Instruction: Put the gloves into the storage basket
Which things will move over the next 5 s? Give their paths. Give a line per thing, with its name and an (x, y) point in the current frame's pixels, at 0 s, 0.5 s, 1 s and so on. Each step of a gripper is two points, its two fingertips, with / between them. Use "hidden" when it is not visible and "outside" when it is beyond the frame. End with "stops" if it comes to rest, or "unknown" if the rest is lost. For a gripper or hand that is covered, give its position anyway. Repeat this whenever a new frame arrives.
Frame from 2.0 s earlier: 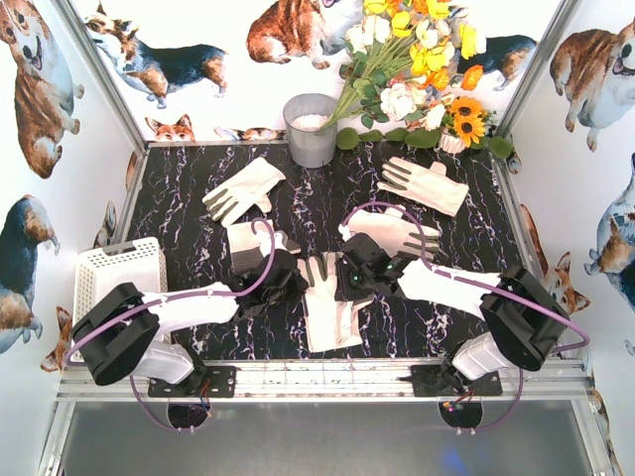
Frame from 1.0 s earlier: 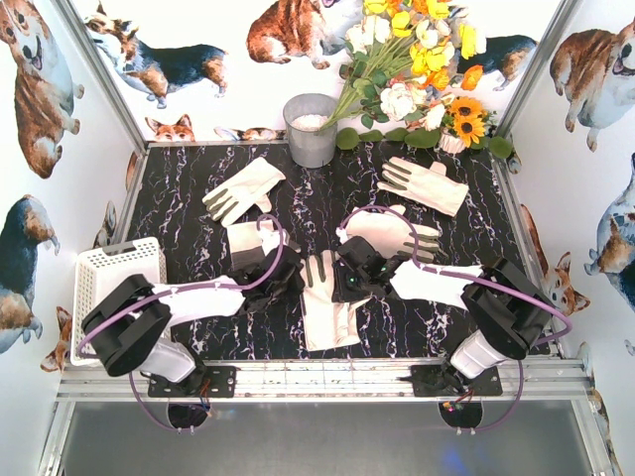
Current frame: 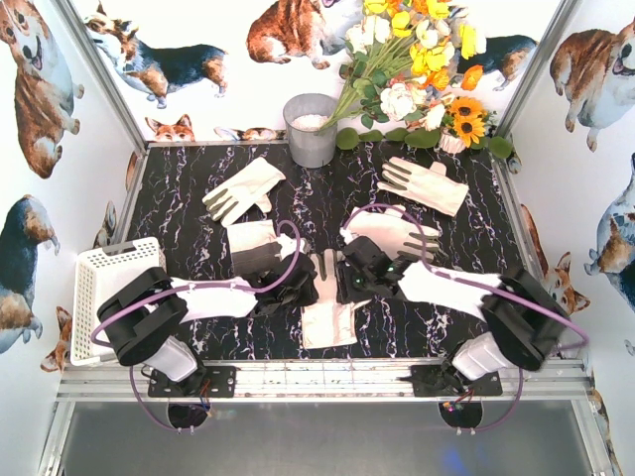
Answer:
stacked pair of cream work gloves: (327, 300) (334, 300) (334, 301) (334, 301) (333, 301) (332, 300) (330, 298) (328, 296) (309, 296) (281, 291) (231, 285)
robot's left gripper: (316, 295)/(317, 295) (323, 295)/(326, 295) (322, 289)/(332, 289) (303, 302)/(321, 300) (306, 301)/(320, 297) (306, 299)/(319, 294) (314, 294)/(323, 290) (317, 295)/(317, 295) (301, 293)/(301, 293) (270, 278)/(270, 278) (219, 258)/(219, 258)
robot's right gripper: (339, 298)/(348, 296) (378, 294)/(392, 293) (359, 291)/(370, 289) (355, 305)/(360, 304) (353, 302)/(356, 302) (354, 303)/(356, 302) (351, 301)/(353, 301) (349, 300)/(350, 300) (358, 281)/(372, 280) (370, 276)/(385, 275) (370, 273)/(385, 272)

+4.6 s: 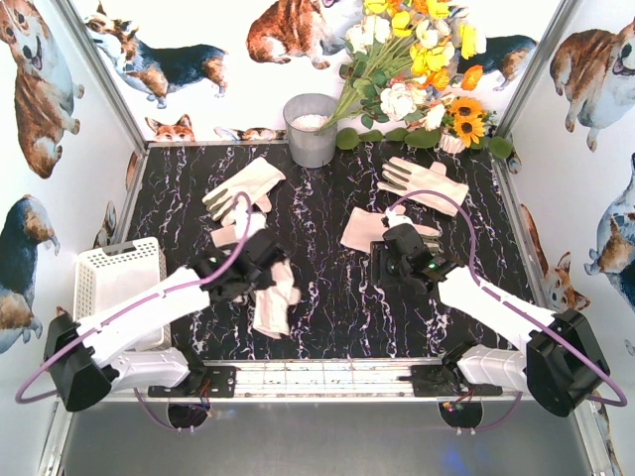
stacked pair of cream work gloves: (274, 290) (220, 283) (166, 277) (142, 277) (130, 280) (128, 280) stops
white perforated storage basket: (120, 300) (120, 300) (120, 300) (120, 300) (120, 300) (121, 294) (123, 286) (124, 280) (125, 275) stops
robot's left gripper: (264, 275)/(264, 275) (212, 257)/(212, 257) (158, 264)/(158, 264) (130, 262)/(130, 262) (115, 270)/(115, 270) (118, 276)/(118, 276) (123, 274)/(123, 274) (123, 271)/(123, 271) (107, 262)/(120, 267) (87, 250)/(117, 252) (103, 238)/(141, 231)

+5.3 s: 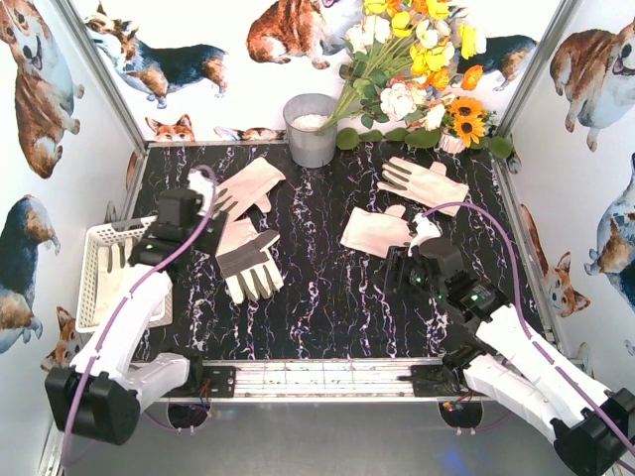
cream work glove with grey palm band: (245, 261) (245, 261) (245, 261) (245, 261) (246, 263) (260, 281) (269, 300) (276, 317) (280, 329) stops
cream work glove with grey palm band: (244, 191) (244, 191) (244, 191) (244, 191) (247, 194) (273, 217) (289, 241) (297, 265) (303, 280) (304, 280) (322, 273)
robot's left gripper: (174, 226)/(208, 236) (227, 229)/(254, 246) (241, 202)/(262, 214) (237, 206)/(251, 212) (244, 208)/(244, 208) (259, 204)/(259, 204) (281, 239)/(281, 239) (297, 258)/(297, 258) (313, 264)/(313, 264) (318, 263)/(318, 263) (305, 231)/(322, 239)
robot's right gripper: (372, 277)/(389, 277) (370, 280)/(387, 280) (371, 280)/(388, 280) (373, 283)/(390, 283) (372, 284)/(390, 284) (359, 276)/(376, 272) (346, 277)/(367, 256) (332, 281)/(348, 248) (319, 288)/(328, 252) (321, 270)/(322, 267) (332, 269)/(332, 269)

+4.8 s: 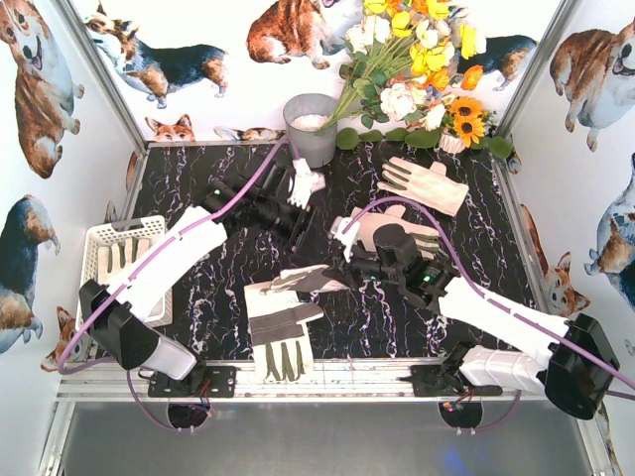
cream work glove with grey palm band: (308, 281) (351, 257) (350, 288) (348, 310) (345, 301) (343, 298) (341, 299) stops
robot's left gripper: (313, 253)/(321, 256) (266, 190)/(300, 205) (229, 206)/(266, 217) (222, 227)/(257, 238) (224, 227)/(259, 239) (222, 227)/(257, 238) (222, 227)/(257, 238) (222, 227)/(257, 238) (223, 233)/(259, 237) (214, 223)/(250, 231) (209, 227)/(246, 235)
robot's right gripper: (323, 270)/(323, 270) (361, 256)/(362, 256) (367, 290)/(368, 291) (362, 303)/(362, 303) (359, 294)/(359, 294) (352, 287)/(368, 293) (367, 298)/(370, 299) (360, 299)/(369, 302) (365, 278)/(382, 279) (326, 304)/(342, 305) (312, 313)/(326, 314)

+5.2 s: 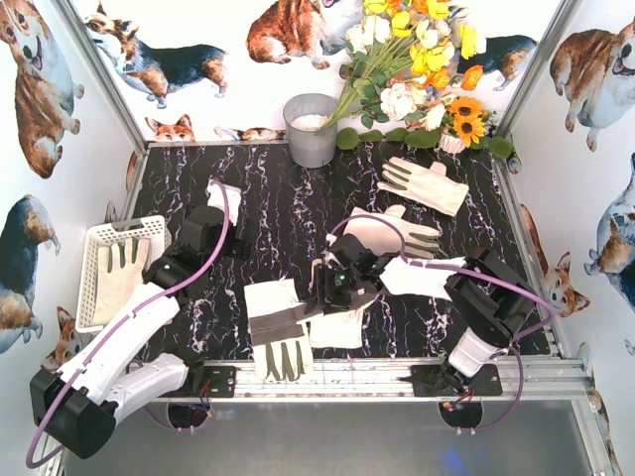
cream work glove with grey palm band: (280, 329) (279, 314) (295, 262) (339, 231) (346, 226) (352, 222) (349, 230) (333, 256) (335, 282) (332, 293) (334, 292)
robot's left gripper: (208, 226)/(245, 235) (211, 222)/(248, 231) (226, 202)/(260, 222) (303, 225)/(331, 252) (324, 224)/(355, 244) (336, 224)/(362, 240) (343, 237)/(343, 237) (322, 260)/(322, 260) (318, 284)/(318, 284) (315, 292)/(315, 292) (318, 292)/(318, 292)
robot's right gripper: (306, 312)/(316, 314) (292, 294)/(292, 294) (295, 243)/(295, 243) (337, 219)/(338, 219) (348, 212)/(349, 212) (351, 212)/(351, 212) (359, 219)/(359, 220) (368, 240)/(395, 234) (353, 277)/(372, 248) (338, 295)/(348, 271) (333, 292)/(338, 278)

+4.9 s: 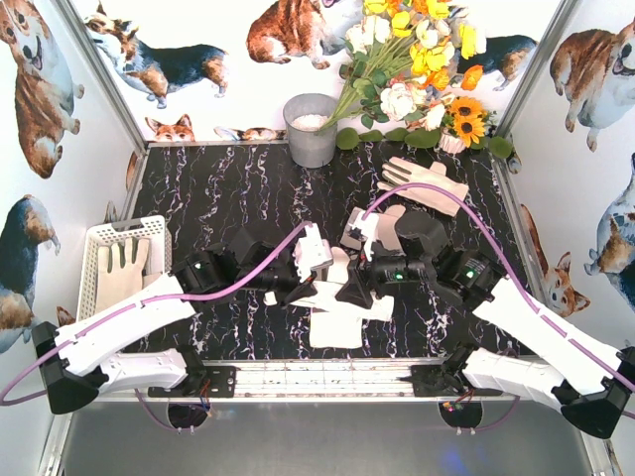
cream work glove with grey palm band: (332, 294) (340, 289) (356, 271) (344, 250) (332, 228) (325, 229) (326, 239) (327, 248) (334, 270) (338, 284) (338, 291)
robot's left gripper: (317, 291)/(317, 291) (317, 292)/(317, 292) (284, 235)/(313, 251) (294, 239)/(315, 244) (325, 230)/(334, 246) (314, 228)/(314, 228) (317, 237)/(317, 237) (320, 247)/(320, 247) (327, 263)/(327, 263) (334, 280)/(334, 280) (330, 285)/(330, 285)
robot's right gripper: (335, 295)/(342, 278) (331, 285)/(331, 285) (359, 254)/(359, 254) (358, 220)/(358, 220) (347, 211)/(347, 211) (345, 217)/(345, 217) (346, 231)/(349, 228) (351, 238)/(351, 237) (352, 264)/(352, 264) (360, 285)/(360, 285) (356, 291)/(356, 291)

